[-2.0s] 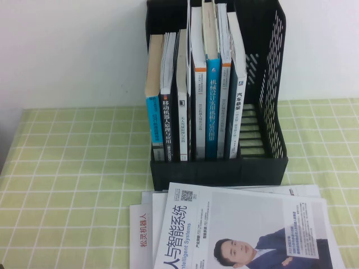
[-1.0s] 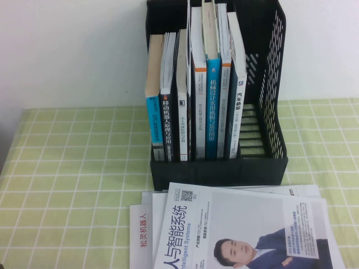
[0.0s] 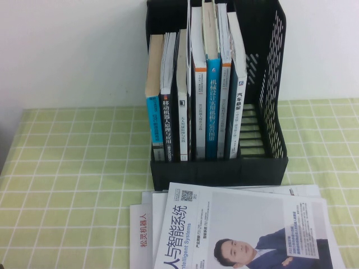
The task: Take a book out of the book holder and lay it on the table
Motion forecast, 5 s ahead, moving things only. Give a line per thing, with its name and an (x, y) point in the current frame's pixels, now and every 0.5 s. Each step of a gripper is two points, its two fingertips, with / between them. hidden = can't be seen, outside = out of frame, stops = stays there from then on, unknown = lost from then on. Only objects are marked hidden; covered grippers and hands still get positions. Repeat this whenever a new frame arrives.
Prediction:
robot's left gripper: outside outside outside outside outside outside outside outside (244, 28)/(244, 28) (263, 65)/(263, 65) (248, 81)/(248, 81)
robot's right gripper: outside outside outside outside outside outside outside outside outside (263, 98)/(263, 98) (244, 117)/(257, 105)

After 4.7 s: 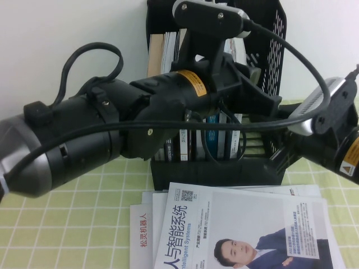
white book with dark teal back cover: (237, 84) (237, 84) (238, 84) (243, 85) (249, 85) (249, 85) (251, 75) (268, 49) (321, 34) (317, 39) (247, 159)
robot's left gripper: (261, 76)/(261, 76) (233, 85)/(233, 85) (237, 81)/(237, 81) (248, 74)/(248, 74) (269, 90)/(269, 90) (269, 90)/(269, 90) (270, 92)/(270, 92) (265, 19)/(265, 19) outside outside outside
robot's right gripper: (251, 112)/(256, 108) (242, 120)/(256, 109) (239, 118)/(257, 104) (237, 114)/(255, 101) (241, 110)/(260, 97) (236, 123)/(251, 113) (241, 113)/(248, 109) (285, 50)/(294, 46) outside outside (268, 134)/(272, 119)

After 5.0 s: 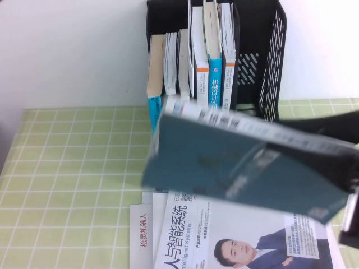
white book with dark teal back cover: (247, 159) (237, 191) (227, 224) (234, 240) (240, 245) (244, 249) stops
robot's left gripper: outside (37, 4)/(37, 4) (38, 25)/(38, 25) (39, 29)/(39, 29) (39, 32)/(39, 32) (64, 65)/(64, 65) (71, 121)/(71, 121) (85, 133)/(85, 133) (105, 171)/(105, 171) (106, 171)/(106, 171) (30, 199)/(30, 199)
robot's right gripper: (268, 134)/(272, 119) (231, 174)/(231, 163) (229, 222)/(227, 211) (234, 252)/(230, 233) outside/(223, 243) (219, 171)/(220, 169) outside outside outside outside outside

